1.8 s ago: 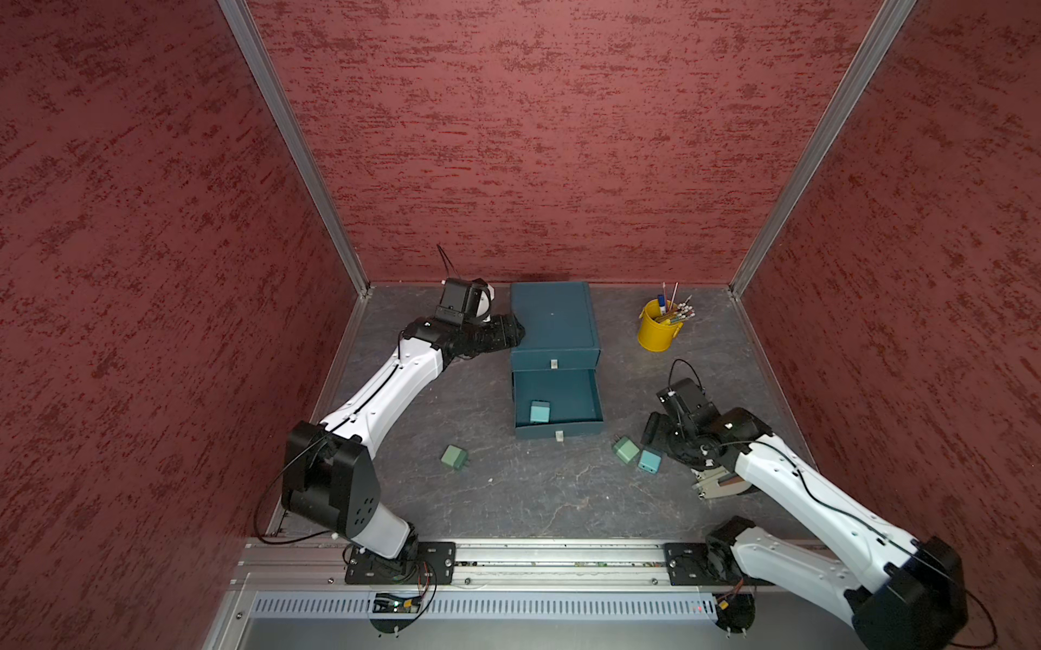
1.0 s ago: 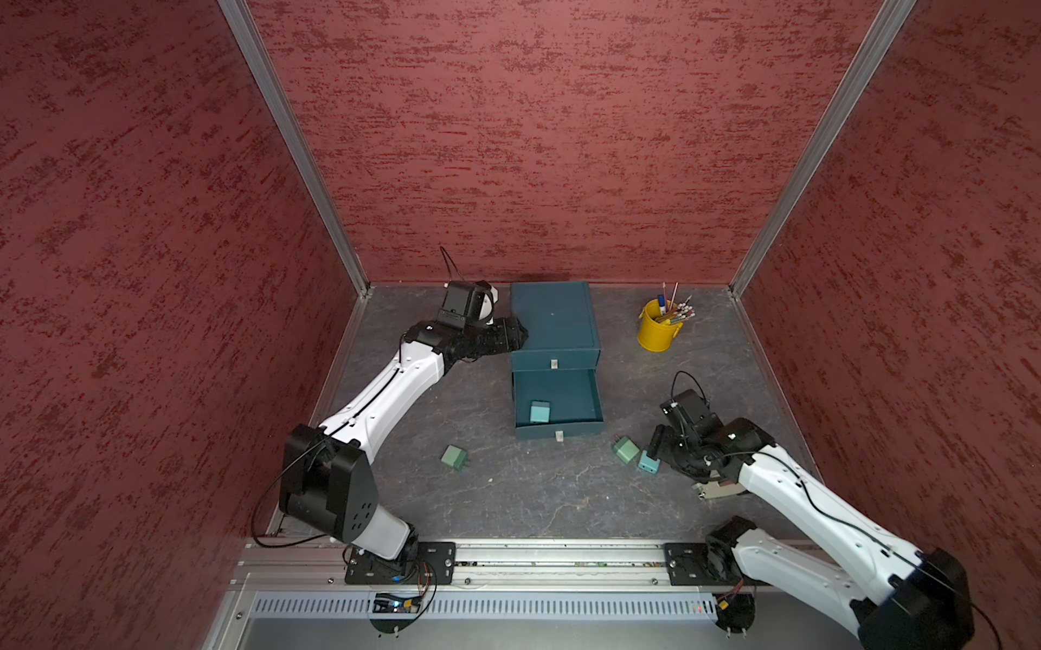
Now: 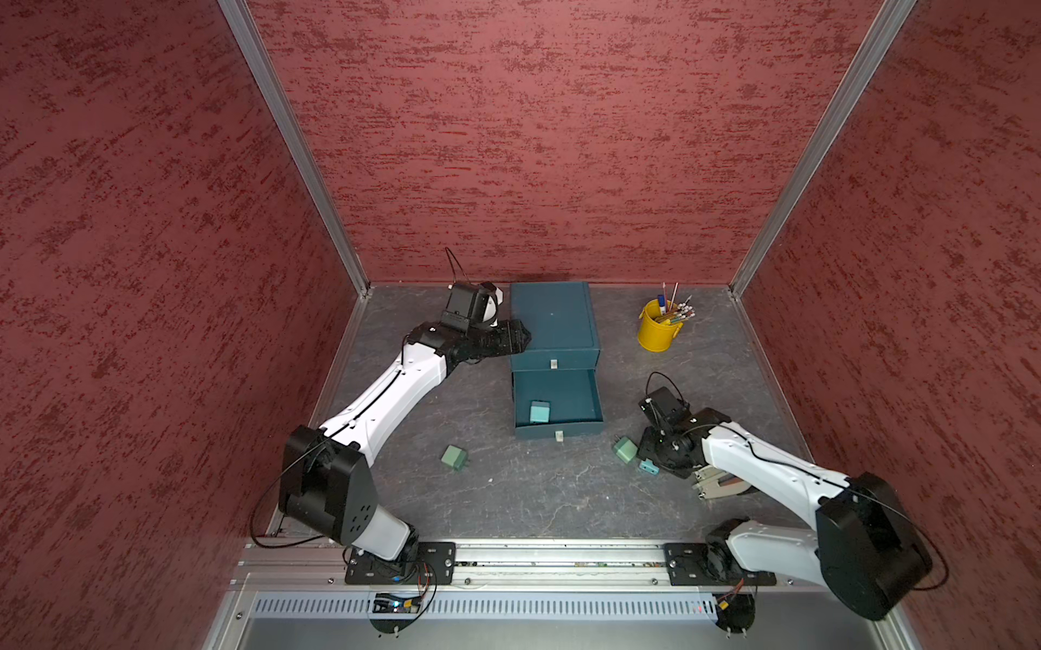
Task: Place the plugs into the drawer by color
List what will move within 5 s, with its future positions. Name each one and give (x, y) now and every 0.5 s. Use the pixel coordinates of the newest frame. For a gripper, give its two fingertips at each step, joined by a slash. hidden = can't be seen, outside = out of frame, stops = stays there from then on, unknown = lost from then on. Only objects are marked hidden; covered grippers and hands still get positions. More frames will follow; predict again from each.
light blue plug: (649, 465) hidden hidden hidden hidden (564, 414) stops
robot's right gripper: (642, 452)/(667, 463) (648, 461)/(665, 469) (652, 412)/(670, 419) (588, 399)/(608, 400) (569, 402)/(588, 402) (553, 394)/(587, 394) (562, 423)/(593, 416) (571, 440)/(599, 439) (562, 438)/(587, 437) (548, 446)/(572, 444) (546, 440)/(571, 437)

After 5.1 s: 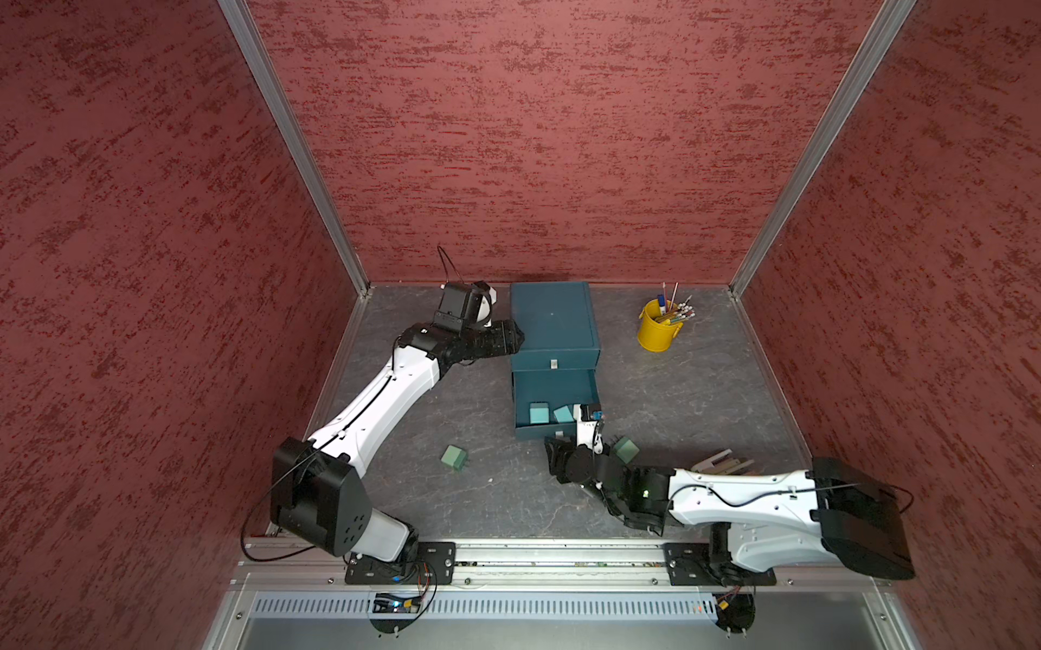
teal drawer: (556, 403) (555, 396) (551, 385) stops
robot's right gripper: (546, 441)/(570, 437) (542, 422)/(562, 419) (535, 392)/(555, 390) (524, 383)/(554, 378) (547, 385)/(577, 385) (558, 411)/(576, 419) (551, 408)/(560, 415) (547, 397)/(554, 403) (549, 393)/(552, 396) (552, 400)/(553, 400) (551, 425)/(552, 425)

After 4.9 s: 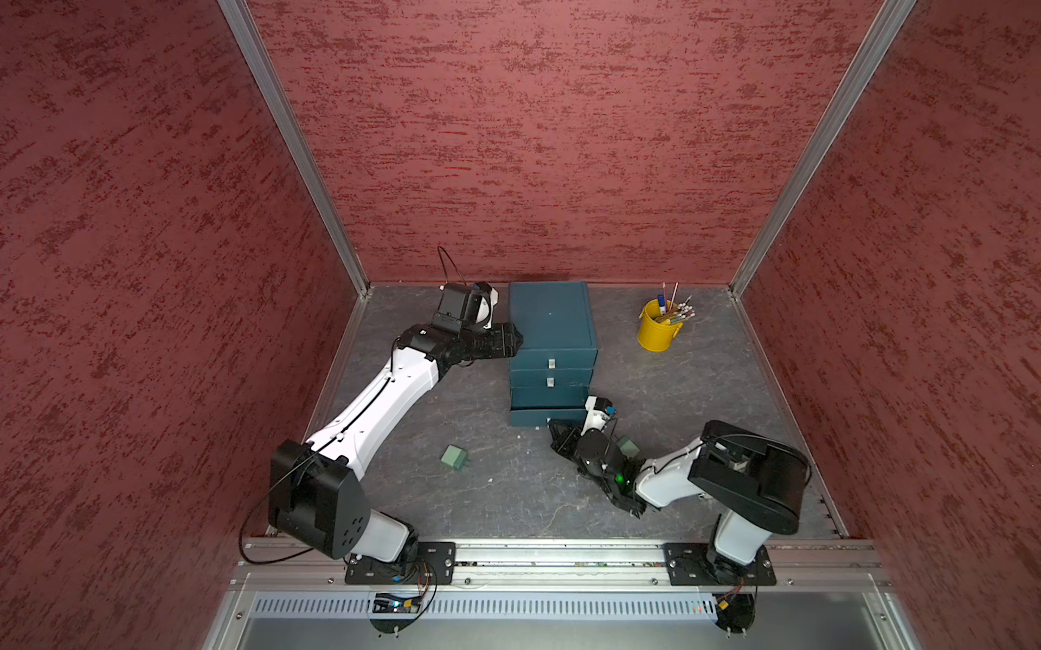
robot's left gripper: (497, 342)/(522, 339) (496, 341)/(521, 339) (496, 341)/(521, 339) (492, 338)/(519, 335) (430, 332)/(466, 321) (423, 453)/(458, 438) (429, 471)/(464, 451) (445, 462)/(470, 437) (442, 468)/(467, 443) stops
robot's right gripper: (551, 422)/(552, 422) (554, 438)/(554, 438) (557, 449)/(558, 450) (546, 426)/(581, 435) (643, 405)/(687, 423) (634, 419)/(675, 432) (638, 424)/(677, 437) (641, 430)/(670, 441) (645, 435)/(667, 443) stops

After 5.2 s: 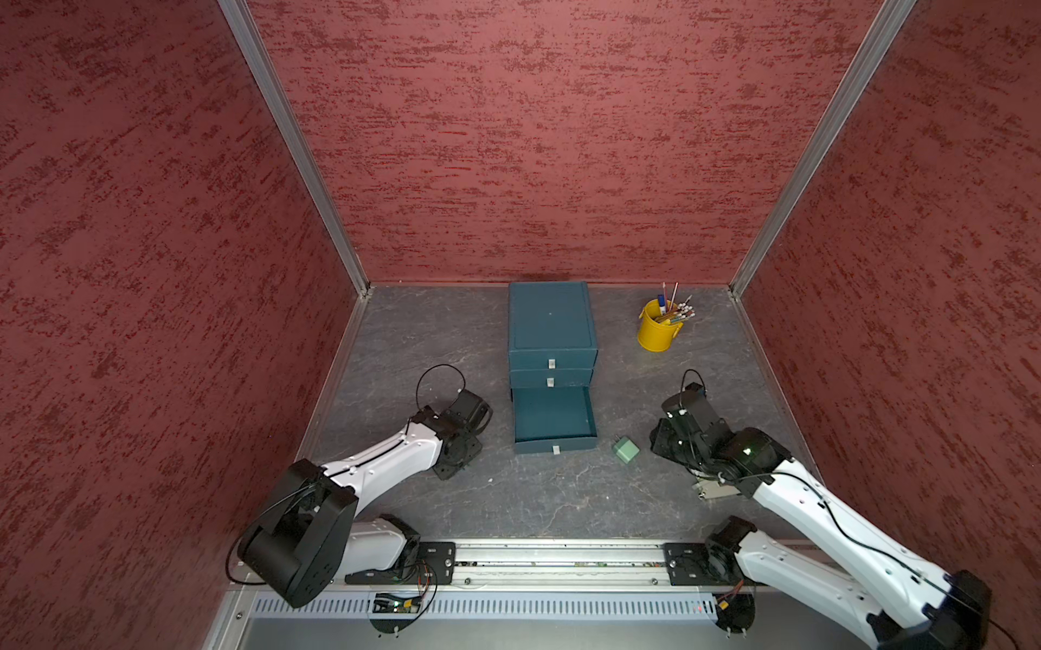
robot's left gripper: (452, 464)/(467, 452) (449, 436)/(465, 425) (487, 384)/(507, 380) (525, 409)/(544, 410) (521, 406)/(552, 408) (486, 331)/(524, 327) (479, 324)/(514, 317) (496, 343)/(525, 337) stops
robot's right gripper: (651, 435)/(664, 440) (654, 432)/(667, 437) (656, 433)/(667, 438) (657, 438)/(668, 442) (645, 435)/(673, 447) (636, 443)/(663, 453) (624, 450)/(652, 459) (619, 453)/(647, 462) (614, 450)/(641, 458) (621, 447)/(637, 451) (622, 432)/(638, 436)

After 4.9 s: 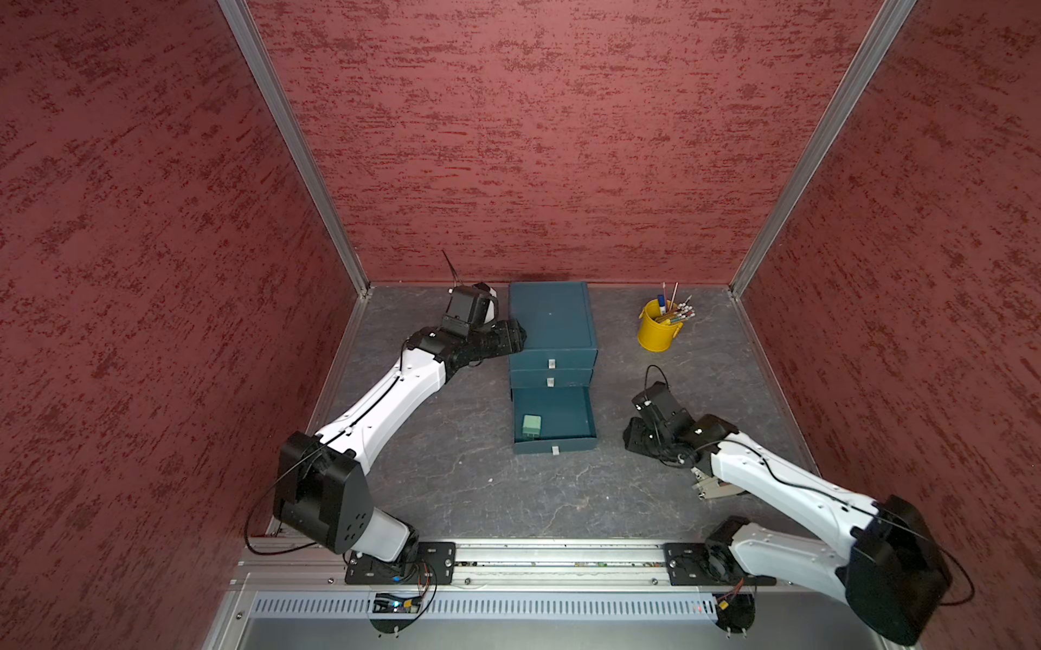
green plug: (532, 426) (532, 426) (532, 426) (532, 426) (532, 426) (532, 426) (530, 418) (530, 409) (530, 402) (529, 393) hidden
teal drawer: (555, 419) (555, 419) (555, 419) (555, 419) (555, 419) (555, 419) (553, 414) (551, 411) (551, 406) stops
robot's right gripper: (624, 436)/(641, 440) (573, 417)/(589, 418) (556, 418)/(572, 420) (540, 422)/(575, 422) (546, 465)/(582, 460) (535, 460)/(572, 454) (522, 448)/(559, 436) (516, 432)/(552, 422) (519, 426)/(554, 416) (513, 412)/(549, 399) (512, 399)/(547, 384)

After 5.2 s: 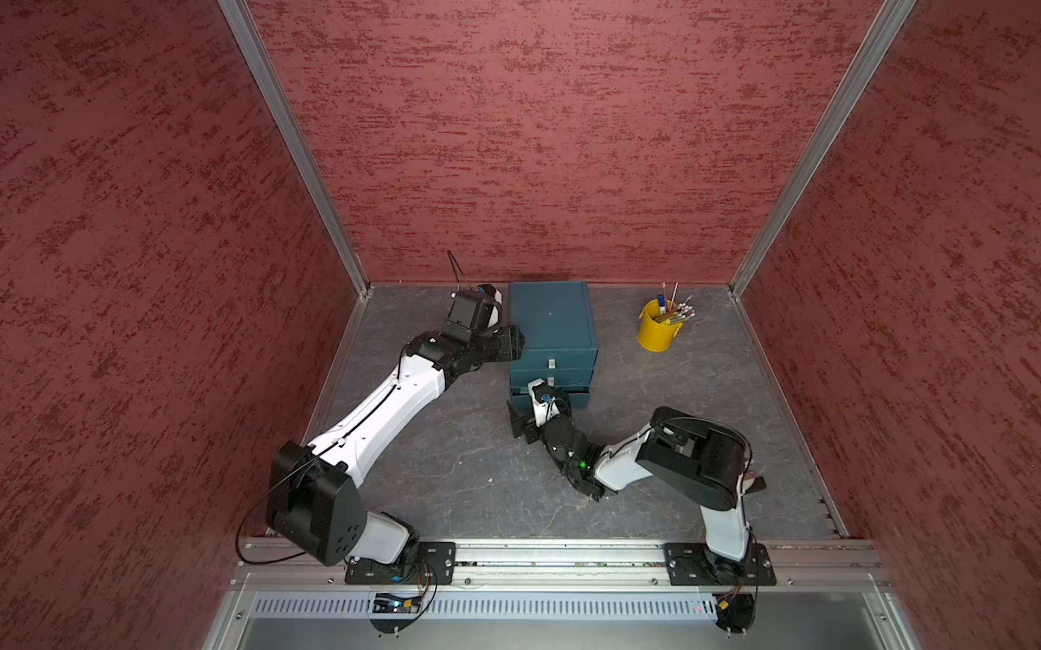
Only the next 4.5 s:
robot's left gripper: (498, 342)/(523, 341) (496, 343)/(521, 342) (494, 343)/(518, 341) (493, 343)/(518, 342) (490, 344)/(515, 342) (460, 328)/(501, 322) (403, 307)/(452, 301) (364, 382)/(404, 367) (397, 371)/(435, 363) (404, 362)/(442, 358)
robot's right gripper: (512, 400)/(547, 385) (532, 406)/(566, 393) (554, 406)/(554, 406) (548, 394)/(549, 394) (541, 397)/(578, 390) (593, 406)/(636, 394) (698, 367)/(749, 381) (702, 391)/(744, 406) (674, 373)/(712, 379) (667, 364)/(703, 366)

